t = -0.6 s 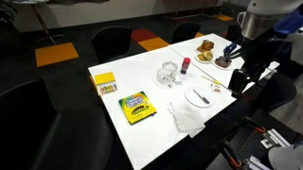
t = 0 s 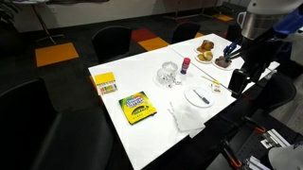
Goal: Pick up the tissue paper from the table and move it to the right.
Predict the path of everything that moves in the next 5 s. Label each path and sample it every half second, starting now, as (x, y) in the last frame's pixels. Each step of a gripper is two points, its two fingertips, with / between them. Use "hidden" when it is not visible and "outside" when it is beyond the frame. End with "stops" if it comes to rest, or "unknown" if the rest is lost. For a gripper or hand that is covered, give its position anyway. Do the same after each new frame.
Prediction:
gripper: (252, 82)/(236, 97) (252, 82)/(236, 97) (249, 79)/(234, 94) (225, 65)/(210, 77) (221, 74)/(207, 81) (220, 78)/(210, 83) (219, 79)/(209, 84) (211, 79)/(202, 83) (191, 84)/(185, 86) (188, 101)/(179, 102) (187, 101)/(175, 105)

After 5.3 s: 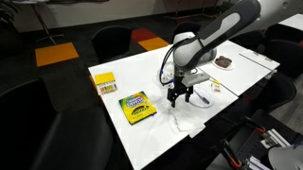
white tissue paper: (187, 118) (187, 118) (187, 118) (188, 118) (188, 116) (187, 113) (186, 98) (202, 85) (227, 79) (244, 80) (248, 81)
gripper: (186, 103)/(174, 108) (190, 103)/(178, 109) (188, 101)/(178, 109) (185, 102)/(175, 109) (181, 104)/(176, 108) (178, 105)/(177, 105) (179, 90)/(179, 90) (196, 73)/(196, 73) (221, 71)/(221, 71) (245, 73)/(245, 73) (243, 70)/(243, 70)

